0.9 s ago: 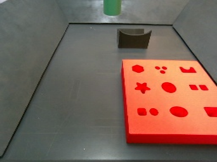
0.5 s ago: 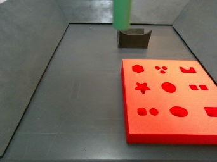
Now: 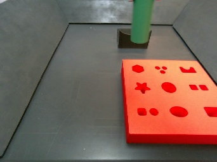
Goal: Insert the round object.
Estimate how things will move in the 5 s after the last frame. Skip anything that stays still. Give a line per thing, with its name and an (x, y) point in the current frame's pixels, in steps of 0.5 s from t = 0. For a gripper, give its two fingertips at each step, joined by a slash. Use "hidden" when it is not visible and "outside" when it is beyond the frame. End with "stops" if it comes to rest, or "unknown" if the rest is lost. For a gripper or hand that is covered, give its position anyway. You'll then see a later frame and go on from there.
green cylinder: (142, 9) (160, 15) (172, 20) (177, 23) (175, 40) (175, 40) (181, 48) (185, 56) (188, 63) (183, 67) (179, 70)
gripper: outside (174, 3)/(149, 5) (188, 7)/(162, 9) (188, 15)/(164, 17) (186, 34)/(164, 33) (186, 35)/(164, 34) (193, 43)/(172, 41) (197, 52)/(176, 50) (201, 59)/(181, 58) (192, 63)/(174, 62) (189, 67)/(171, 65)

